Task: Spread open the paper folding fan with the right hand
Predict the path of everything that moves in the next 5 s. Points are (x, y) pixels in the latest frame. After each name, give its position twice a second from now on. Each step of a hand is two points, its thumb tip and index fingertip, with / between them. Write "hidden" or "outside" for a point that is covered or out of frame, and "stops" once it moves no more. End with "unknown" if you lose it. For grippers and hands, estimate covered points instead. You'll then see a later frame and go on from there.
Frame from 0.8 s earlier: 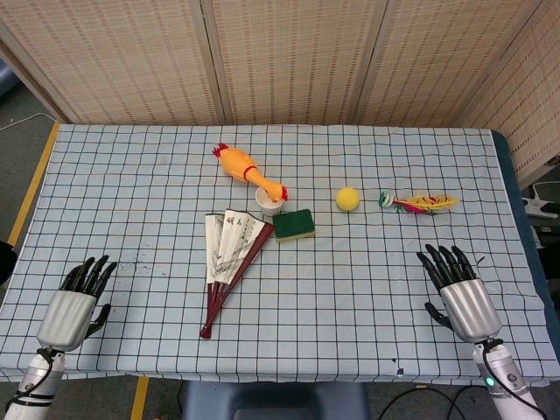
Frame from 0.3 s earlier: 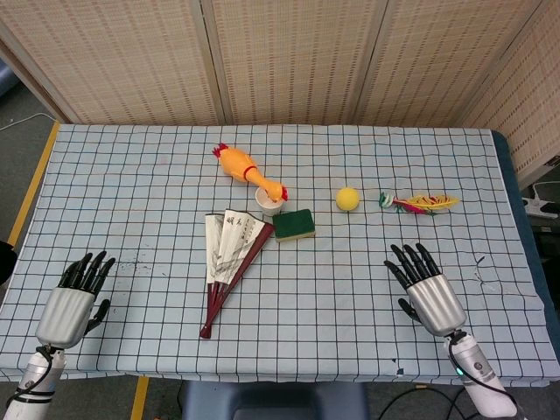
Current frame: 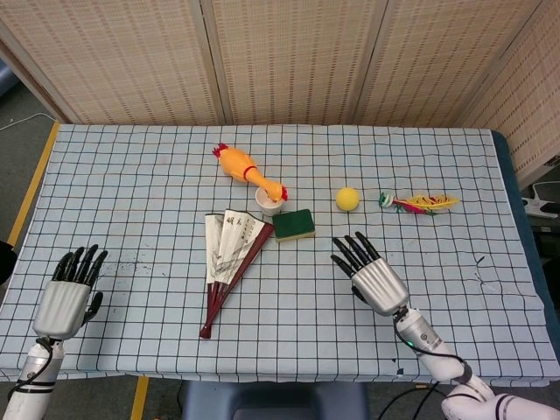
paper folding fan: (230, 258) (230, 258) (230, 258) (230, 258) (235, 261) (228, 246) (234, 247) (245, 257) (239, 264) (230, 264) (236, 262)
left robot hand: (100, 293)/(106, 252) (94, 278)/(94, 236) (87, 276)/(89, 235) (84, 276)/(85, 234) (81, 276)/(82, 234) (83, 277)/(84, 237) stops
right robot hand: (353, 288)/(333, 256) (280, 262)/(268, 251) (246, 265)/(238, 256) (242, 267)/(233, 255) (244, 268)/(235, 255) (241, 251)/(231, 237) (254, 256)/(244, 241) (273, 271)/(264, 255) (258, 278)/(249, 266) (246, 276)/(236, 266) (264, 276)/(246, 257)

